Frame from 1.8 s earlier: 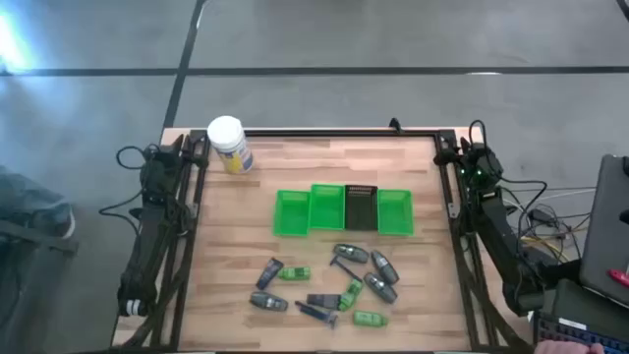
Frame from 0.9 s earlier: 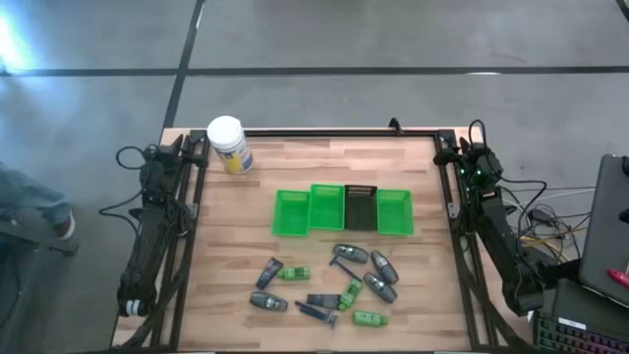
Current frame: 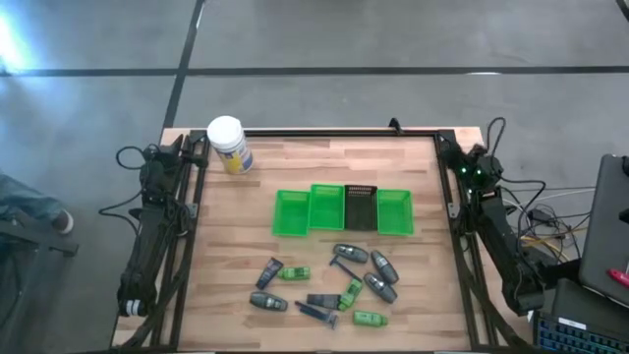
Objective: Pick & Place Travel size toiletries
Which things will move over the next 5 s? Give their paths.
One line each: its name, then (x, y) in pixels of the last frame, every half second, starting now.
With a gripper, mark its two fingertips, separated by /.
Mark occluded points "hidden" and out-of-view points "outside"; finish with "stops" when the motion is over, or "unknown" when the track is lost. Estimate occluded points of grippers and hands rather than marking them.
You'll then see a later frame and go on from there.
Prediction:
robot's right gripper: (435, 142)/(436, 143) (409, 180)/(407, 180) (406, 264)/(406, 265) (390, 276)/(391, 276) (355, 267)/(355, 266) (375, 282)/(383, 276) (378, 282)/(394, 269) (378, 276)/(391, 267) (375, 275)/(385, 269) (349, 216)/(360, 216) (347, 212)/(359, 211)

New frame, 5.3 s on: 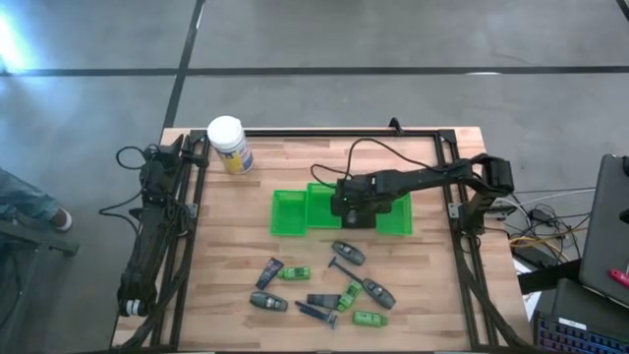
gray roll-on bottle: (378, 293) (378, 293) (378, 293) (378, 293) hidden hidden hidden (351, 209) stops
robot's right gripper: (343, 211)/(359, 210) (363, 266)/(376, 253) (374, 306)/(387, 289) (376, 309)/(389, 292) (379, 297)/(387, 287) (351, 209)/(362, 207) (343, 213)/(355, 212) (340, 210)/(356, 209) (352, 256)/(366, 244) (354, 267)/(365, 254) (346, 269)/(357, 252)

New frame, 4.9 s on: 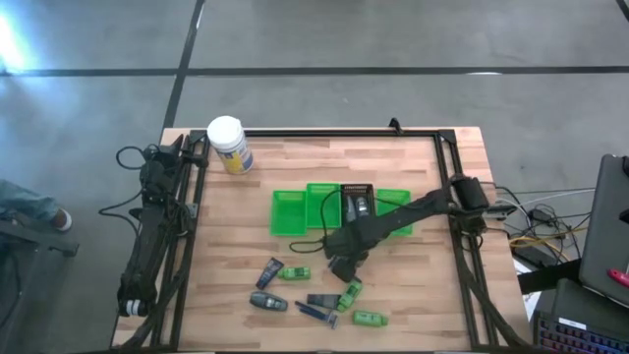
robot's left gripper: (185, 137)/(190, 138) (186, 137)/(190, 138) (185, 137)/(190, 138) (185, 137)/(190, 138) (199, 134)/(200, 133) (218, 147)/(217, 150) (252, 231)/(251, 235) (249, 271)/(247, 276) (259, 288)/(257, 297) (261, 281)/(256, 295) (267, 289)/(263, 304)
robot's right gripper: (347, 270)/(359, 253) (354, 258)/(360, 248) (352, 213)/(363, 212) (349, 207)/(367, 207) (345, 200)/(365, 197) (348, 203)/(366, 200) (348, 208)/(366, 203) (348, 216)/(366, 207) (350, 217)/(364, 207) (353, 223)/(365, 213) (354, 223)/(365, 214)

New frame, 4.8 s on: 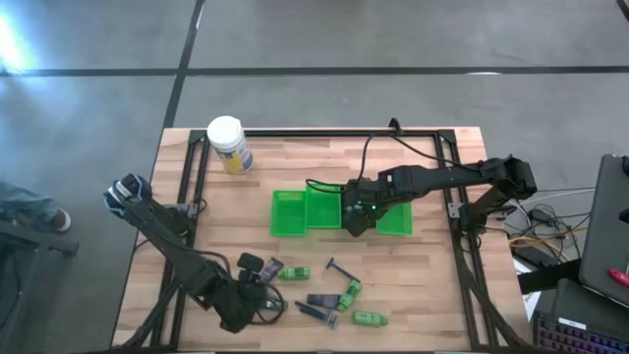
gray roll-on bottle: (268, 301) (268, 301) (268, 301) (273, 296) (280, 287) (287, 278) (309, 260) (329, 241) (333, 234) (339, 223) (349, 199)
robot's left gripper: (261, 289)/(256, 304) (268, 294)/(263, 308) (266, 293)/(261, 310) (267, 291)/(260, 312) (265, 293)/(260, 307) (277, 274)/(274, 288) (309, 244)/(308, 259) (326, 232)/(326, 247) (328, 225)/(328, 239) (323, 214)/(323, 235) (293, 205)/(299, 224)
robot's right gripper: (354, 223)/(365, 214) (353, 224)/(365, 214) (352, 224)/(366, 213) (352, 224)/(367, 213) (357, 237)/(368, 225) (368, 274)/(379, 267) (339, 253)/(348, 251) (334, 244)/(343, 242) (332, 234)/(338, 233) (341, 224)/(345, 223) (350, 201)/(356, 198)

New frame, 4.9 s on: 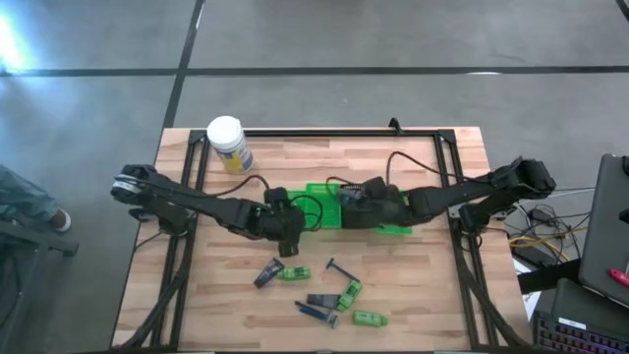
dark gray tube: (269, 272) (269, 272) (269, 272) (269, 272) (269, 272) hidden hidden hidden hidden (278, 215) (278, 215)
robot's left gripper: (297, 208)/(301, 227) (277, 196)/(286, 213) (273, 208)/(280, 225) (255, 245)/(262, 260) (254, 270)/(265, 284) (258, 273)/(266, 285) (268, 253)/(273, 259) (285, 212)/(293, 214) (284, 214)/(293, 222) (266, 248)/(268, 264) (244, 261)/(242, 279)
robot's right gripper: (350, 201)/(355, 198) (349, 204)/(356, 200) (346, 213)/(358, 205) (355, 212)/(374, 200) (356, 215)/(373, 202) (359, 219)/(374, 207) (368, 207)/(381, 201) (368, 203)/(384, 197) (347, 243)/(356, 227) (334, 292)/(335, 275) (318, 307)/(320, 288)

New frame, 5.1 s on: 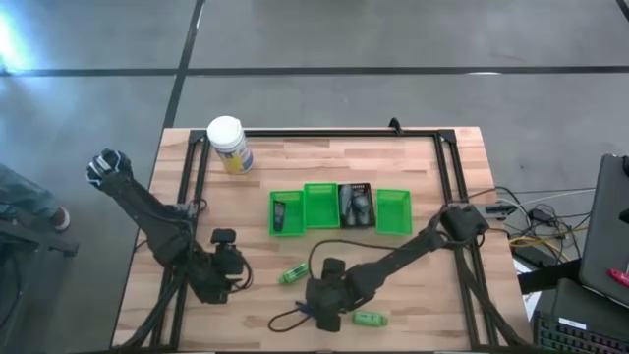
dark gray tube: hidden hidden hidden hidden (303, 261) (301, 261) (300, 261) (299, 258) (295, 245) (291, 231) (289, 226)
robot's left gripper: (243, 261)/(242, 279) (244, 261)/(242, 278) (245, 258)/(244, 275) (251, 260)/(248, 277) (274, 258)/(268, 272) (291, 257)/(285, 270) (297, 256)/(292, 267) (296, 258)/(293, 265) (290, 249)/(287, 255) (280, 222)/(281, 227) (281, 210)/(282, 211)
robot's right gripper: (318, 307)/(321, 288) (317, 310)/(320, 291) (322, 304)/(324, 291) (317, 291)/(317, 289) (301, 268)/(302, 265) (299, 270)/(300, 268) (299, 272)/(300, 269) (299, 274)/(300, 269) (304, 268)/(307, 258) (319, 219)/(332, 202) (337, 218)/(354, 201)

